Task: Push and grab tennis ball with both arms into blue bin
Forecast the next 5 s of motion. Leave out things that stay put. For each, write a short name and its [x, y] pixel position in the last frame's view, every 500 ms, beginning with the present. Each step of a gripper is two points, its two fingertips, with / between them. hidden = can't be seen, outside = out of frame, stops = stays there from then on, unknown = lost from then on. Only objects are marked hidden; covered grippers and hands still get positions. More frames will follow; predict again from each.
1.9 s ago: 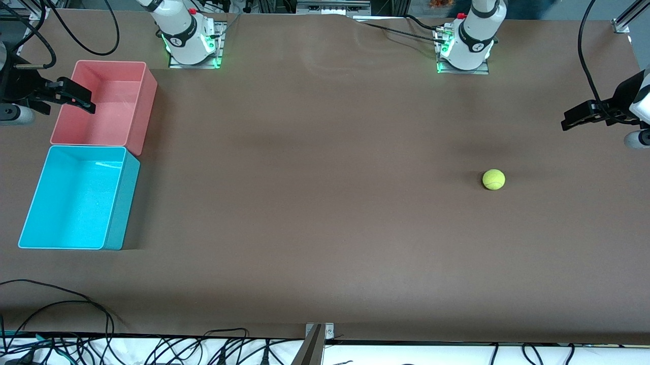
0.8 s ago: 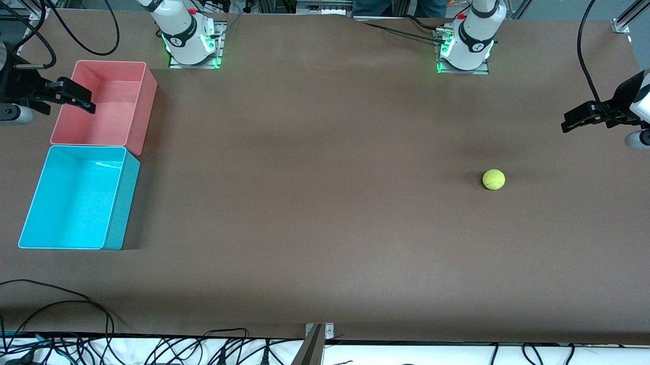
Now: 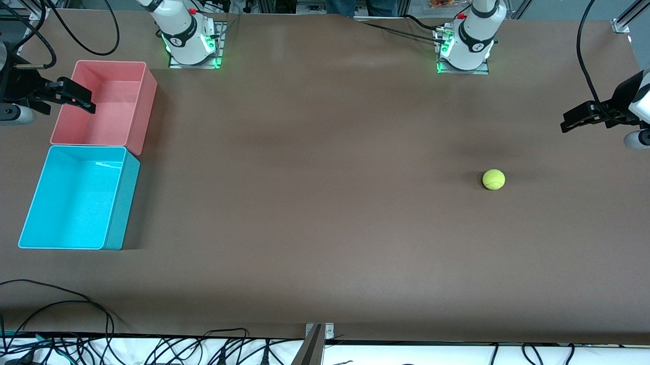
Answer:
robot's left gripper: [564, 128]/[605, 124] [564, 128]/[604, 124] [564, 128]/[604, 124] [563, 128]/[604, 124] [563, 128]/[604, 124] [563, 129]/[604, 125] [561, 132]/[602, 128] [562, 132]/[602, 128] [571, 133]/[585, 131] [577, 134]/[577, 134] [576, 144]/[576, 144]

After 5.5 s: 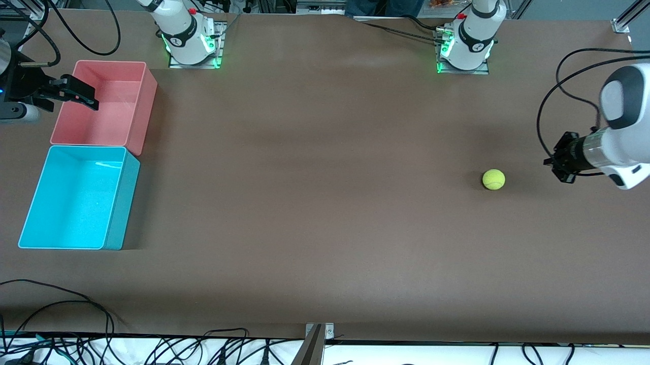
yellow tennis ball: [494, 179] [494, 179] [494, 179] [494, 179] [486, 180] [446, 184] [385, 188] [318, 190] [259, 190] [213, 187] [176, 184]
robot's left gripper: [546, 163]/[546, 163] [531, 169]/[531, 168] [517, 178]/[517, 178] [520, 179]/[520, 178] [540, 175]/[540, 174] [485, 177]/[485, 177] [505, 177]/[505, 177] [533, 181]/[533, 181] [561, 185]/[561, 185] [571, 181]/[589, 175] [564, 185]/[602, 175]

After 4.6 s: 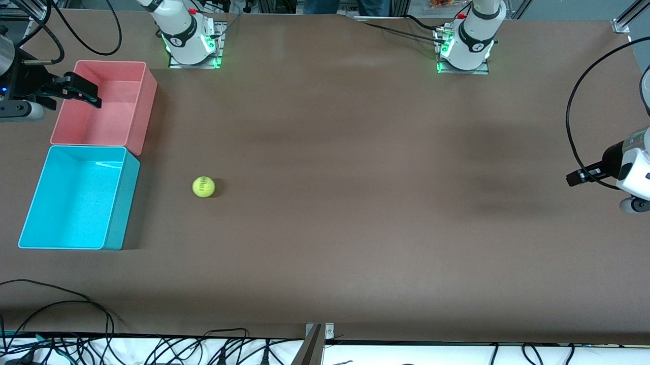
yellow tennis ball: [203, 187] [169, 184] [147, 180] [149, 180] [155, 181] [158, 180] [158, 180] [158, 180] [152, 180] [142, 178] [131, 177]
robot's left gripper: [570, 181]/[593, 174] [568, 185]/[605, 175] [574, 182]/[612, 173] [585, 175]/[622, 164] [573, 147]/[608, 137] [566, 142]/[602, 132] [567, 143]/[602, 132] [563, 143]/[599, 133] stops
robot's right gripper: [64, 111]/[105, 109] [64, 111]/[104, 109] [62, 113]/[103, 111] [71, 128]/[109, 126] [108, 164]/[141, 162] [132, 171]/[162, 169] [142, 179]/[170, 176] [144, 183]/[171, 180] [150, 186]/[175, 184] [153, 185]/[171, 183] [125, 180]/[145, 178]

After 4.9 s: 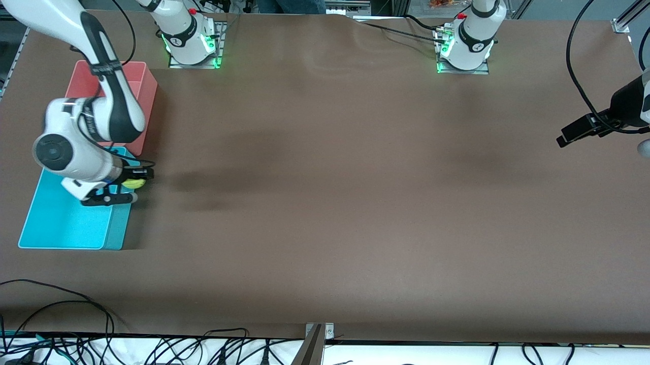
yellow tennis ball: [134, 177] [119, 173] [104, 169] [92, 167] [102, 170] stops
robot's left gripper: [560, 143]/[596, 133] [560, 143]/[596, 133] [560, 143]/[596, 133] [560, 143]/[596, 133] [560, 143]/[596, 133] [560, 143]/[596, 133] [561, 143]/[597, 134] [553, 141]/[591, 135] [551, 139]/[593, 138] stops
robot's right gripper: [131, 182]/[150, 180] [98, 173]/[118, 169] [89, 169]/[108, 165] [93, 171]/[111, 167] [104, 174]/[120, 171] [99, 177]/[123, 172] [85, 179]/[111, 174] [63, 166]/[90, 160] [51, 139]/[85, 134] [87, 123]/[128, 122] [69, 123]/[108, 125]

